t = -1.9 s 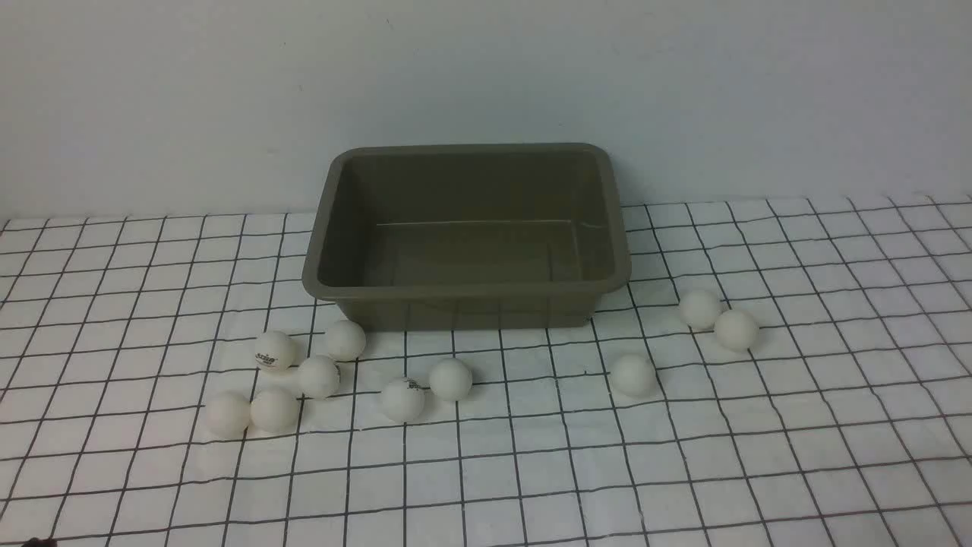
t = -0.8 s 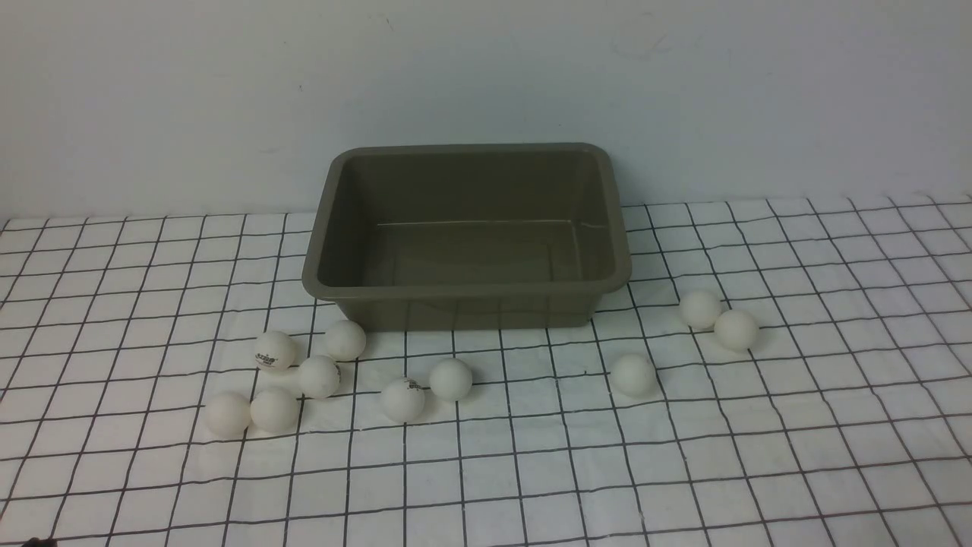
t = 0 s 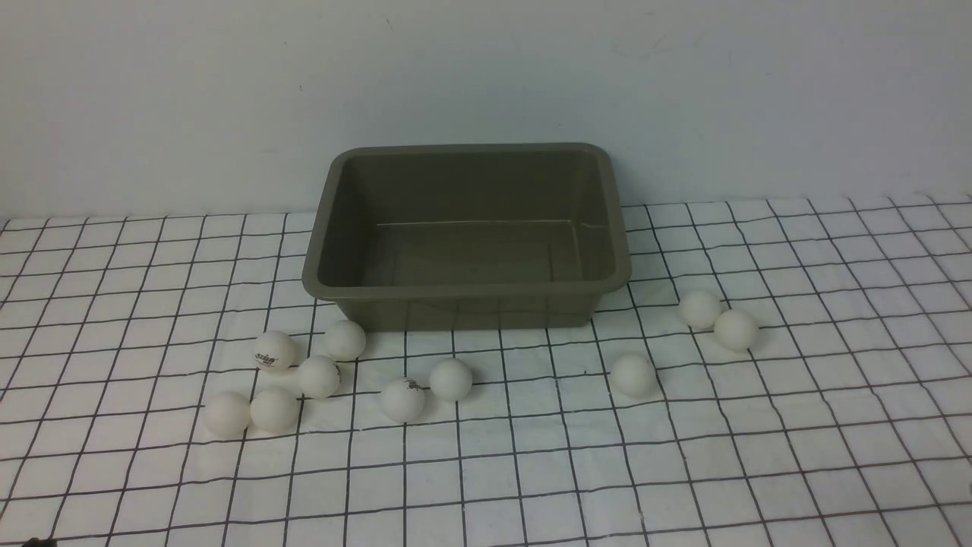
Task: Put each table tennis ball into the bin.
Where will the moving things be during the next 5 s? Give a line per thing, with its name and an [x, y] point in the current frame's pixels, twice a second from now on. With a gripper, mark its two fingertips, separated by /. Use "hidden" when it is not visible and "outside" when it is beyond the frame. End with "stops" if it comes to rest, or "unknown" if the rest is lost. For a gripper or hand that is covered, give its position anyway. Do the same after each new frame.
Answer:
white table tennis ball: [737, 330] [737, 330] [737, 330] [737, 330] [737, 330] [737, 330] [737, 330] [737, 330] [734, 318] [731, 249] [644, 208]
robot's right gripper: outside outside outside [893, 296]/[893, 296] outside [773, 288]/[773, 288] [726, 286]/[763, 271] [713, 323]/[762, 304] [707, 344]/[754, 325] [716, 324]/[749, 312] [580, 172]/[613, 163]

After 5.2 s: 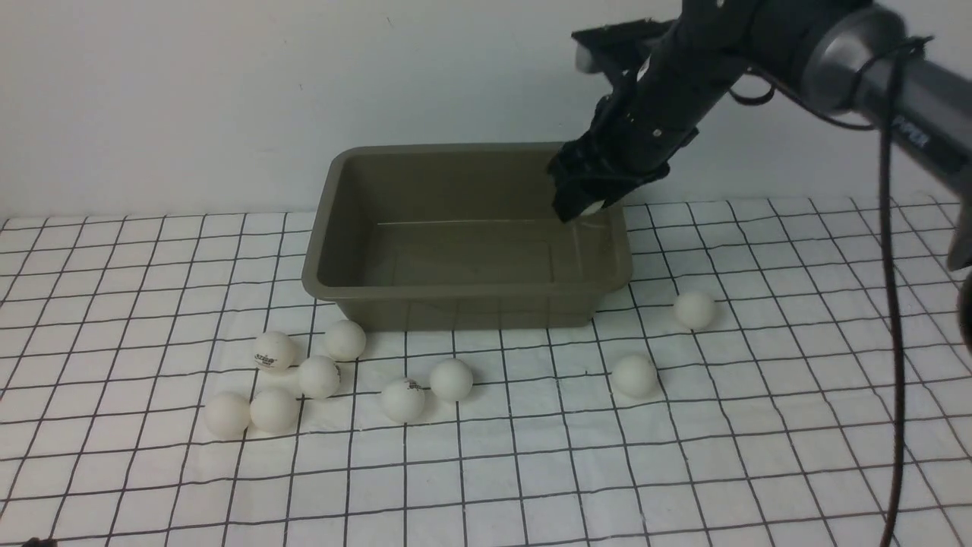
white table tennis ball: [588, 199] [554, 287] hidden [469, 296] [441, 296] [431, 297] [420, 298] [436, 296] [441, 295] [429, 296] [421, 296]
white table tennis ball: [694, 308] [694, 308] [694, 308] [694, 308] [684, 299] [633, 252] [583, 205] [544, 231] hidden [478, 297] [468, 296]
robot's right gripper: [557, 229]/[588, 218] [543, 243]/[585, 227] [715, 202]/[766, 192] [664, 287]/[710, 276] [663, 309]/[708, 296] [677, 313]/[708, 304] [544, 197]/[574, 185] [511, 239]/[541, 222] [539, 179]/[578, 155] [657, 185]/[706, 158] [650, 349]/[694, 325]

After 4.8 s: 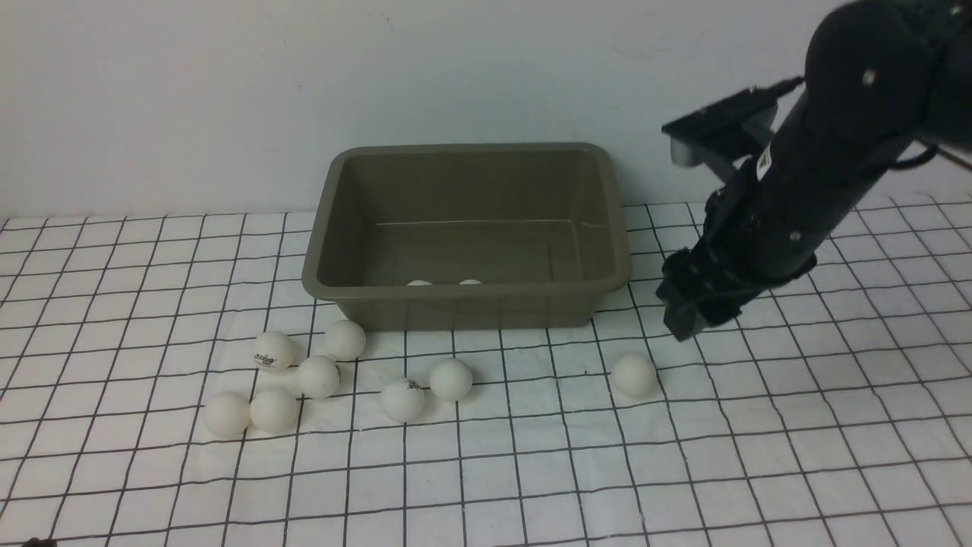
white table tennis ball: [633, 375] [633, 375] [629, 366] [624, 356] [620, 346] [559, 242] [539, 263] [513, 244] [485, 223] [480, 226] [497, 223]
robot's left gripper: outside outside outside outside outside outside outside outside [79, 525]/[79, 525] [41, 483]/[41, 483] outside
robot's right gripper: [674, 335]/[719, 308] [633, 377]/[675, 355] [607, 383]/[646, 362] [609, 392]/[639, 376] [535, 182]/[568, 169] [517, 235]/[547, 221] [506, 195]/[541, 179] outside outside outside outside

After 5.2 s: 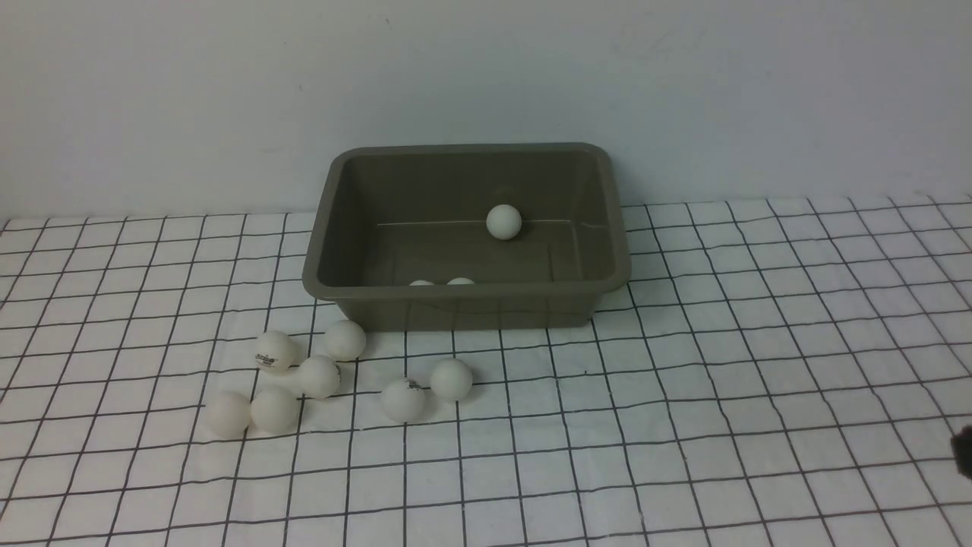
white table tennis ball: [503, 222] [523, 222] [521, 220] [507, 224] stops
white table tennis ball: [226, 413] [226, 413] [226, 413] [226, 413] hidden hidden hidden hidden hidden [401, 258] [389, 250]
robot's left gripper: outside [130, 319]/[138, 321] [162, 366]/[216, 378] [189, 393]/[239, 404] [202, 393]/[250, 403] [211, 400]/[252, 408] [186, 393]/[223, 403] [334, 195]/[371, 207] [394, 216]/[431, 230] [314, 171]/[359, 195] [208, 286]/[256, 304]
robot's right gripper: [964, 454]/[964, 453] [955, 482]/[956, 482] [953, 499]/[954, 499] [949, 504]/[950, 504] [948, 504]/[949, 504] [949, 503]/[949, 503] [949, 494]/[950, 493] [949, 485]/[950, 484] [940, 488]/[941, 487] stops

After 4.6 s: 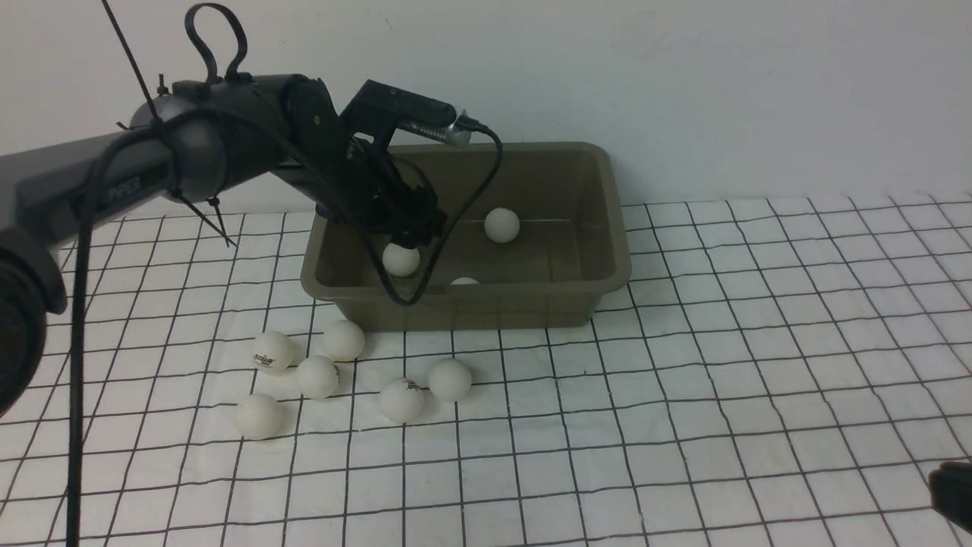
white table tennis ball: hidden [422, 299] [422, 299] [422, 297] [422, 296] [422, 296] [422, 296] [422, 296] hidden hidden [457, 295]
white table tennis ball: [465, 295] [473, 295] [484, 295] [496, 296] [506, 296] stops
white table tennis ball: [401, 258] [385, 247] [376, 253] [373, 270] [372, 283] [378, 276] [381, 267] [381, 254] [380, 232] [381, 220] [381, 220]
white table tennis ball with logo: [273, 351] [273, 351] [274, 352] [274, 353] [275, 354] hidden hidden [399, 233] [412, 265] [426, 274] [435, 274]
robot's left gripper: [245, 192]/[294, 213] [221, 284]/[268, 300] [250, 337]/[292, 351] [268, 345]/[301, 357] [190, 256]/[231, 267] [385, 210]/[419, 224] [375, 210]/[426, 234] [238, 205]/[296, 236] [231, 377]/[278, 414] [222, 389]/[268, 417] [242, 405]/[286, 430]
robot's right gripper: [940, 486]/[941, 485] [937, 487]/[937, 486] [935, 475]/[936, 475] [933, 472]/[934, 472] [934, 464]/[935, 463] [933, 466]/[934, 466] [932, 469]/[933, 469] [941, 468]/[941, 467] [937, 471]/[938, 471] [931, 480]/[932, 479] [933, 467]/[934, 466]

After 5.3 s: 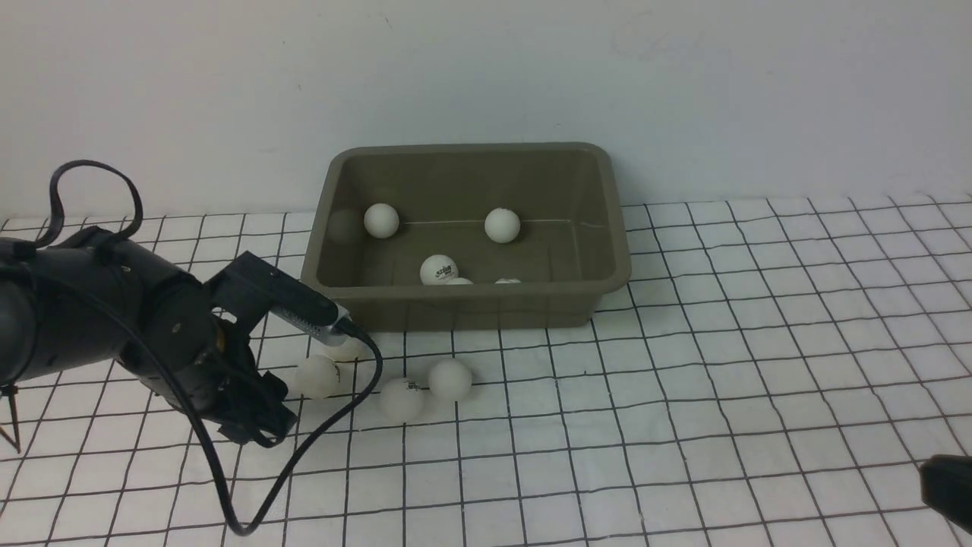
white table tennis ball: hidden hidden hidden hidden hidden [392, 249] [410, 269] stops
robot's left gripper: [254, 409]/[290, 429] [214, 408]/[249, 429] [205, 214]/[248, 233] [324, 217]/[360, 232] [379, 234]/[418, 253] [335, 192]/[389, 219] [274, 196]/[334, 228] [244, 334]/[300, 364] [284, 363]/[335, 391] [301, 366]/[349, 393] [313, 367]/[344, 384]
robot's right gripper: [933, 466]/[934, 465] [933, 464]/[934, 464] [936, 448]/[937, 447] [938, 438]/[939, 437] [939, 436]/[940, 436] [940, 436]/[941, 435] [946, 435]/[947, 434] [947, 434]/[948, 433] [935, 436]/[936, 436] stops

